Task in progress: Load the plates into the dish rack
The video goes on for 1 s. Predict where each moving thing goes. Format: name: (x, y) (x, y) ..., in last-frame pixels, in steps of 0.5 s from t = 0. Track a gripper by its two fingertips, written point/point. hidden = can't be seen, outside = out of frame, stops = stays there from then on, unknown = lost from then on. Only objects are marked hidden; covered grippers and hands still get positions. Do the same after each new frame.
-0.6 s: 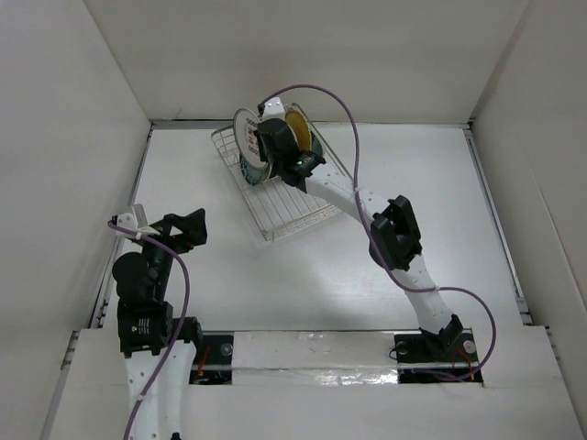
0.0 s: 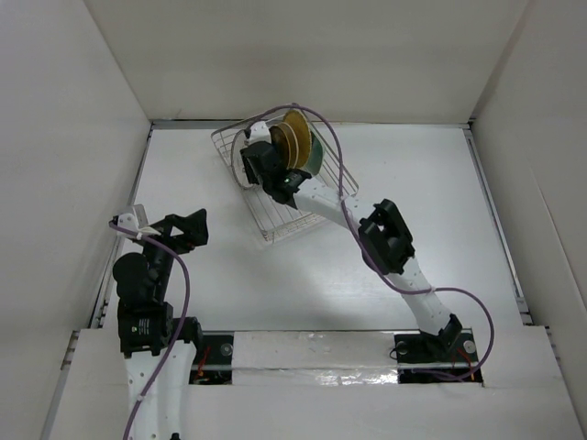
robot's right gripper: (251, 166)/(262, 163) (278, 139)/(301, 132) (385, 128)/(407, 124)

